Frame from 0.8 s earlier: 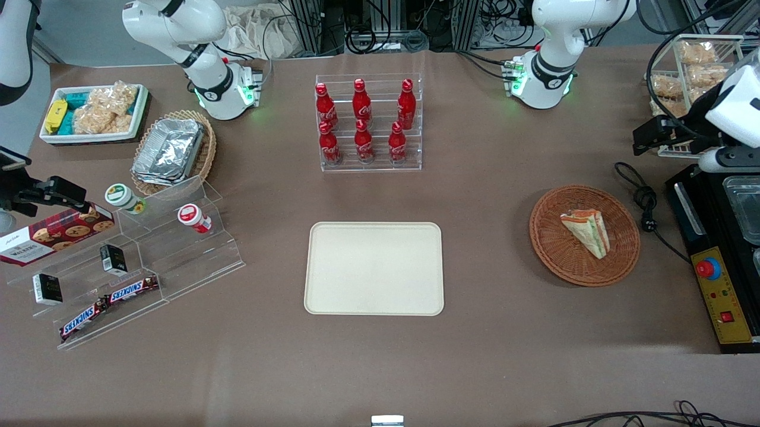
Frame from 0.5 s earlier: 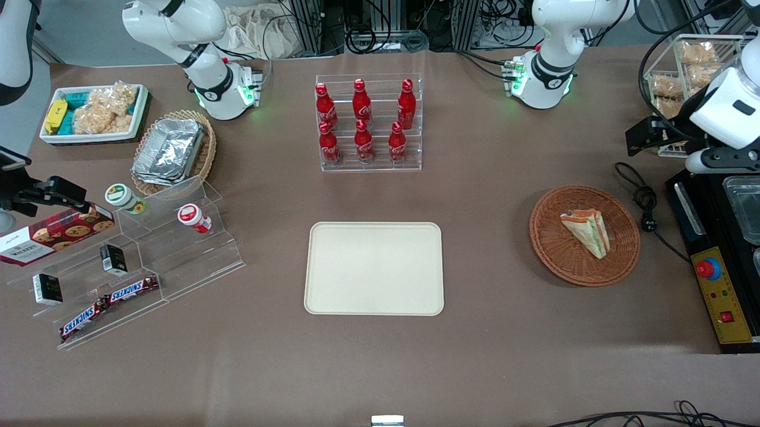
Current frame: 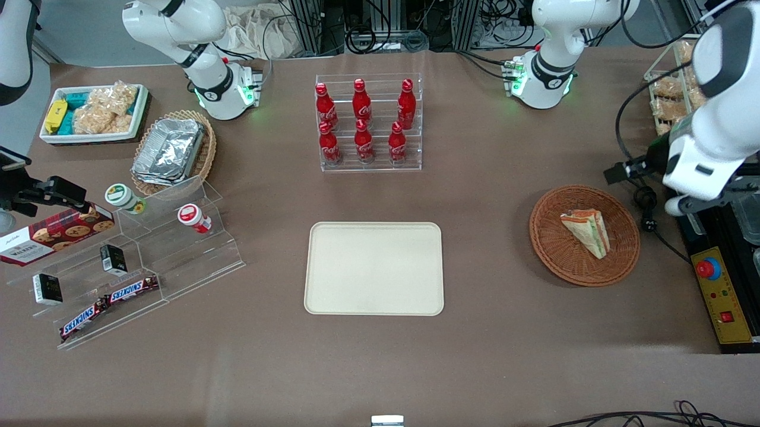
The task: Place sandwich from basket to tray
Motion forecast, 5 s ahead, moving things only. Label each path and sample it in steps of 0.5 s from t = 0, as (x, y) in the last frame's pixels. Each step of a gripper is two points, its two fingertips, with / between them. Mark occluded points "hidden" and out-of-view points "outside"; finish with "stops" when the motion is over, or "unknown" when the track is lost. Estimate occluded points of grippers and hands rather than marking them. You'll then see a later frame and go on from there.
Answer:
wrapped triangular sandwich: (588, 231) (588, 231) (588, 231) (587, 232) (587, 232) (563, 234) (522, 236) (482, 239) (449, 251) (422, 260) (418, 261)
right gripper: (677, 206)/(695, 204) (606, 241)/(623, 236) (601, 244)/(619, 239) (596, 245)/(613, 239) (590, 244)/(605, 237) (563, 244)/(577, 237) (519, 245)/(533, 240) (476, 247)/(490, 244) (442, 259)/(457, 258) (414, 269)/(430, 269) (478, 251)/(497, 251)

